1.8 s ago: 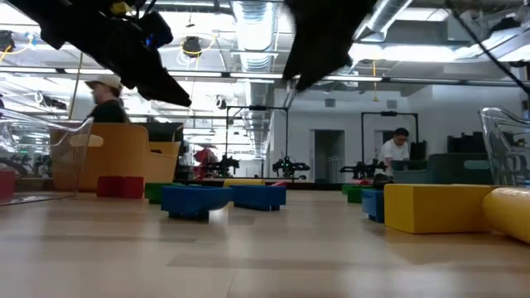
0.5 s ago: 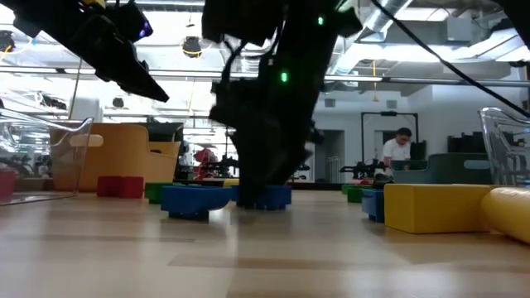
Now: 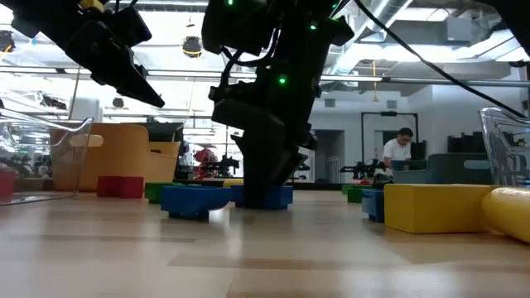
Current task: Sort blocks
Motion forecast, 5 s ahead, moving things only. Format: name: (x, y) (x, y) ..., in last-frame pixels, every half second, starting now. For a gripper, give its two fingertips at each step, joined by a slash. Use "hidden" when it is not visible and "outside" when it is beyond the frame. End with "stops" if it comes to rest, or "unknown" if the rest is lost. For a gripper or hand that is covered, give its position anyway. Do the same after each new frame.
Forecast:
blue toy block: (262, 197) (294, 164) (366, 129) hidden hidden hidden hidden hidden hidden hidden hidden
robot's right gripper: (257, 209)/(270, 204) (296, 172)/(300, 170) (365, 125)/(369, 120) (417, 154)/(425, 150) (410, 146)/(420, 140) (416, 162)/(410, 155) (423, 175)/(413, 166) (426, 180)/(413, 170) (391, 185)/(382, 175) (328, 161)/(343, 159) (333, 178)/(356, 174)

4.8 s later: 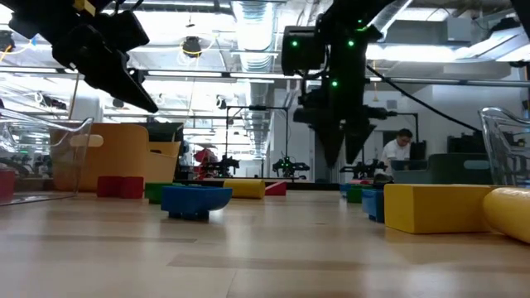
small blue block: (355, 191) (357, 191) (359, 190) (360, 190) (401, 140) (430, 132) hidden hidden hidden hidden hidden
robot's left gripper: (157, 110)/(151, 106) (151, 117)/(144, 114) (148, 120)/(141, 116) (151, 117)/(145, 113) (153, 115)/(147, 112) (154, 114)/(149, 110) (158, 112)/(152, 109) (186, 128)/(178, 125) (222, 130)/(215, 133) (244, 137)/(236, 137) (263, 173)/(256, 174)
robot's right gripper: (332, 168)/(351, 164) (342, 180)/(366, 176) (347, 186)/(371, 183) (352, 195)/(360, 194) (409, 132)/(417, 130) (421, 144)/(436, 139) (370, 91)/(386, 92) (319, 67)/(333, 74) (316, 85)/(329, 84) (317, 99)/(329, 101) (328, 88)/(338, 89)

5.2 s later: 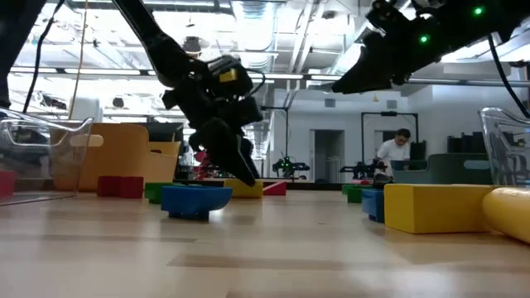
yellow cylinder block: (243, 188) (242, 188) (231, 140) (193, 132) (154, 124) hidden hidden hidden hidden hidden hidden
robot's left gripper: (259, 184)/(253, 184) (252, 198)/(248, 198) (244, 145)/(242, 144) (182, 131)/(187, 131) (159, 122)/(165, 124) (143, 131)/(150, 131) (129, 144)/(140, 145) (173, 112)/(181, 112) (221, 82)/(216, 76) (293, 109)/(282, 100) (375, 108)/(379, 85)
robot's right gripper: (333, 89)/(343, 91) (334, 89)/(344, 92) (334, 89)/(344, 92) (334, 89)/(344, 92) (321, 63)/(331, 66) (305, 38)/(313, 43) (301, 49)/(307, 53) (305, 65)/(311, 72) (316, 76)/(322, 84) (345, 50)/(356, 58) (358, 74)/(371, 80)

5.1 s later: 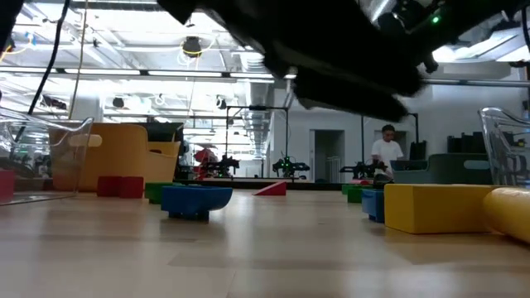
yellow rectangular block: (437, 209) (436, 208) (427, 205) (417, 204) (381, 179) (259, 137) hidden hidden hidden hidden hidden
long blue studded brick: (386, 205) (384, 205) (378, 203) (372, 201) hidden (394, 192) stops
robot's left gripper: (400, 113)/(413, 89) (439, 172)/(475, 172) (416, 179)/(445, 182) (403, 190)/(426, 198) (394, 208)/(403, 216) (244, 131)/(245, 134) (152, 115)/(158, 118) (120, 141)/(129, 145) (156, 122)/(164, 123) (160, 111)/(155, 111) (160, 142)/(145, 144)
robot's right gripper: (360, 70)/(373, 76) (378, 47)/(390, 56) (385, 38)/(397, 46) stops

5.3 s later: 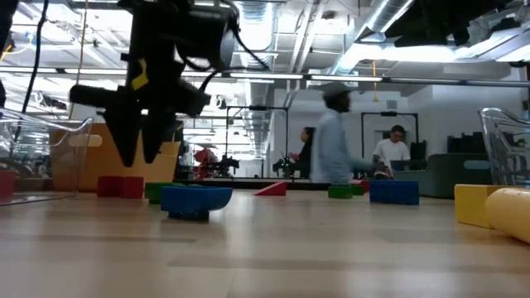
red rectangular block: (120, 187) (120, 187) (124, 187) (132, 159) (145, 94) hidden hidden hidden hidden hidden hidden
robot's left gripper: (142, 161)/(123, 164) (140, 163)/(120, 167) (136, 178)/(116, 181) (147, 165)/(145, 166) (112, 86)/(110, 86) outside outside (109, 66)/(102, 69) (255, 50)/(258, 55) (224, 81)/(224, 84) (219, 52)/(221, 53)
robot's right gripper: (384, 34)/(395, 43) (383, 36)/(394, 45) (383, 35)/(394, 44) (383, 35)/(394, 44) (382, 36)/(394, 45) (379, 34)/(389, 45) (373, 35)/(383, 48) (371, 39)/(382, 52) (355, 41)/(368, 52) (321, 50)/(335, 55) outside/(305, 3)

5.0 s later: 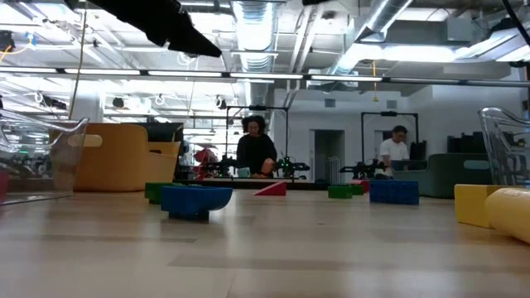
small yellow block: (485, 207) (485, 207) (485, 207) (485, 207) (485, 207) (485, 207) (485, 207) (485, 207) (477, 204) (413, 176) (350, 120)
robot's left gripper: (219, 52)/(221, 53) (205, 58)/(206, 59) (199, 75)/(201, 76) (197, 79)/(200, 80) (195, 84)/(197, 85) (194, 86)/(196, 88) (194, 86)/(195, 88) (194, 86)/(196, 87) (194, 86)/(196, 87) (194, 86)/(196, 87) (207, 73)/(205, 68)
robot's right gripper: outside/(305, 3) (272, 18)/(287, 32) (305, 53)/(313, 69) (408, 129)/(387, 149) (497, 169)/(441, 170) (519, 183)/(455, 180) (523, 182)/(458, 179) outside/(472, 197) (503, 203)/(468, 200) (435, 187)/(420, 183) (286, 74)/(290, 68)

